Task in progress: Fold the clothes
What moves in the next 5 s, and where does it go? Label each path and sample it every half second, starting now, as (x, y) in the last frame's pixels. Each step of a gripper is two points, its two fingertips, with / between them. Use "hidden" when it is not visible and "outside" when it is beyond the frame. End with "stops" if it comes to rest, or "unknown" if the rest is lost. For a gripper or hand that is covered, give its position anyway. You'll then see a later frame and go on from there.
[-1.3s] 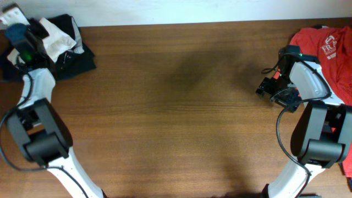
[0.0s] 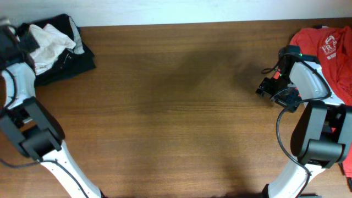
robot's left gripper: outside/(25, 33) (36, 3)/(37, 3) (74, 37)/(74, 37) (77, 72)/(105, 71) (113, 128)/(137, 133) (120, 109)/(143, 121) (109, 118)/(138, 134) (88, 126)/(118, 124) (86, 127)/(115, 124) stops
robot's right gripper: (263, 98)/(285, 110) (263, 98)/(285, 110) (263, 98)/(285, 110) (263, 98)/(285, 110) (263, 97)/(285, 110) (263, 97)/(285, 110) (263, 97)/(285, 110) (263, 98)/(285, 110) (263, 98)/(285, 110) (263, 85)/(288, 98) (273, 86)/(302, 100)

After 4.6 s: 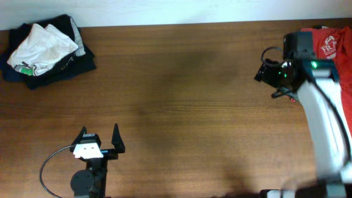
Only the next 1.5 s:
robot's right gripper: (262, 74)/(289, 87) (269, 99)/(297, 110) (259, 114)/(283, 119) (250, 119)/(276, 120)

